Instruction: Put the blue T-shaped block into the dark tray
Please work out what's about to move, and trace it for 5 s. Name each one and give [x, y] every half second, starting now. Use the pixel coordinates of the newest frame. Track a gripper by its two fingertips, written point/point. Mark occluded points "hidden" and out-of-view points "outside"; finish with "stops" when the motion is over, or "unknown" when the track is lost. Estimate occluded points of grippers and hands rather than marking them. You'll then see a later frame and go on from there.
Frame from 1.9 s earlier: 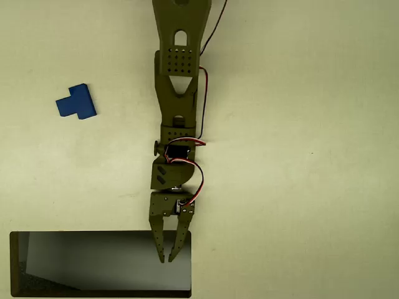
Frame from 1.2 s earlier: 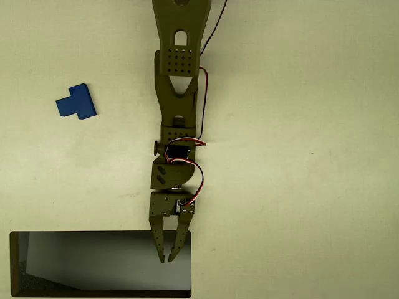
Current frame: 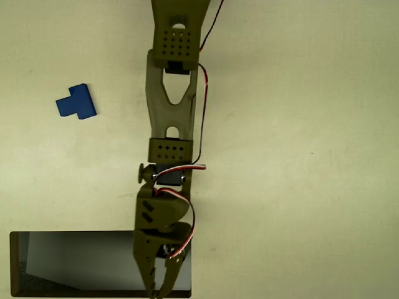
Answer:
blue T-shaped block: [78, 102] [78, 102] [78, 102] [78, 102] [82, 104] [121, 121] [158, 135] [170, 137] [169, 138] [168, 145] [161, 157]
robot gripper: [153, 298]/[158, 298] [125, 156]/[131, 156] [88, 93]/[92, 92] [62, 65]/[66, 64] [66, 90]/[71, 89] [107, 118]/[111, 116] [143, 133]/[147, 131] [150, 125]/[155, 122] [158, 114]/[162, 112] [171, 130]/[176, 128] [166, 154]/[170, 153]

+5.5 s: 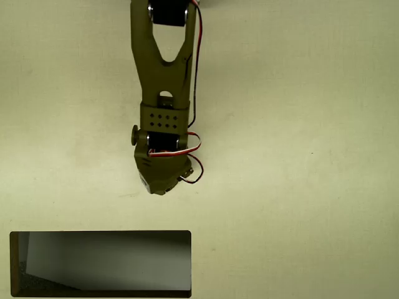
blue T-shaped block: [155, 169] [155, 169] [155, 169] [153, 178] [147, 196] [137, 221] [130, 238] hidden hidden hidden hidden
robot gripper: [160, 179]/[164, 178] [165, 124]/[170, 123] [156, 136]/[161, 136] [153, 160]/[158, 160] [148, 181]/[153, 181] [135, 209]/[141, 209] [131, 234]/[137, 233] [144, 246]/[152, 245] [158, 258]/[166, 257] [163, 263]/[173, 262] [163, 263]/[173, 262]

